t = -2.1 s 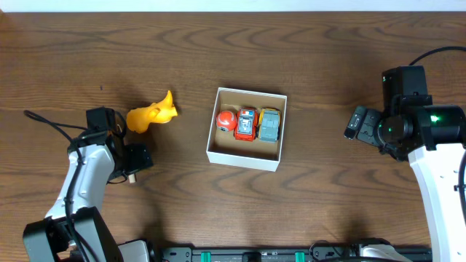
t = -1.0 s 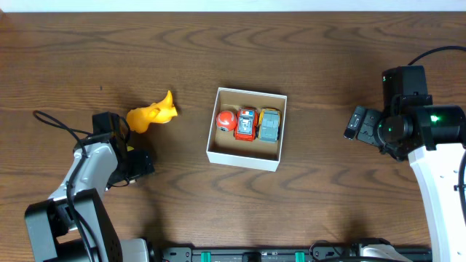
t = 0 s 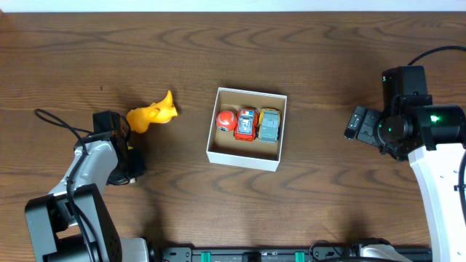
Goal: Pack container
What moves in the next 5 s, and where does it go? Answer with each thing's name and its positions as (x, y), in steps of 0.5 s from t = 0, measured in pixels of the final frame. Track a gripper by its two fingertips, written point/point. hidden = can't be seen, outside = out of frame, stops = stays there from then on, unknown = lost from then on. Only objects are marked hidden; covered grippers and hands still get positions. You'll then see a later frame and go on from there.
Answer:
small yellow round toy with handle: (130, 162) (130, 161) (182, 141) (229, 128) (257, 142) (262, 153) (258, 157) stops
robot's left gripper: (125, 176)/(134, 172) (127, 172)/(130, 171) (135, 134)/(139, 134) (224, 131)/(226, 134) (259, 147)/(260, 150) (255, 142)/(259, 153) (251, 130)/(261, 156) (156, 85)/(190, 104) (135, 106)/(163, 122) (142, 112)/(158, 123) (150, 121)/(153, 123)

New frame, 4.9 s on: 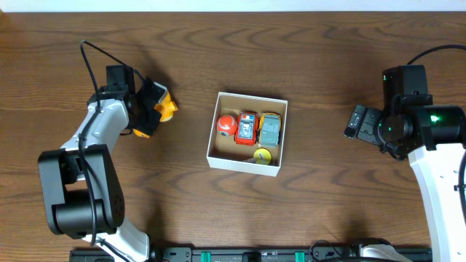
orange-yellow toy animal: (155, 116) (190, 107) (253, 138) (250, 148) (247, 158) stops
robot's left gripper: (148, 120)/(153, 122) (177, 105)/(179, 107) (238, 136)/(239, 138) (241, 151)/(242, 154) (238, 139)/(246, 160) (192, 105)/(221, 130) (102, 93)/(144, 89) (98, 108)/(144, 105) (96, 151)/(143, 146) (97, 159)/(143, 154) (98, 163)/(144, 158)
robot's right gripper: (354, 126)/(395, 142) (354, 126)/(395, 141) (354, 126)/(395, 141) (354, 127)/(395, 142) (354, 127)/(395, 142) (354, 122)/(395, 138) (355, 76)/(398, 84) (365, 95)/(413, 102) (355, 157)/(399, 161) (349, 168)/(392, 172) (349, 177)/(392, 181)

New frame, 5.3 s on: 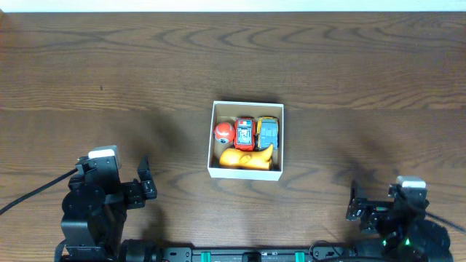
robot's left gripper: (98, 163)/(144, 158) (98, 163)/(144, 158) (98, 163)/(144, 158) (98, 163)/(144, 158) (98, 163)/(144, 158) (98, 185)/(143, 178) (105, 154)/(146, 148) (122, 148)/(161, 147) stops
robot's right gripper: (354, 180)/(397, 184) (342, 146)/(385, 144) (329, 150)/(371, 142) stops

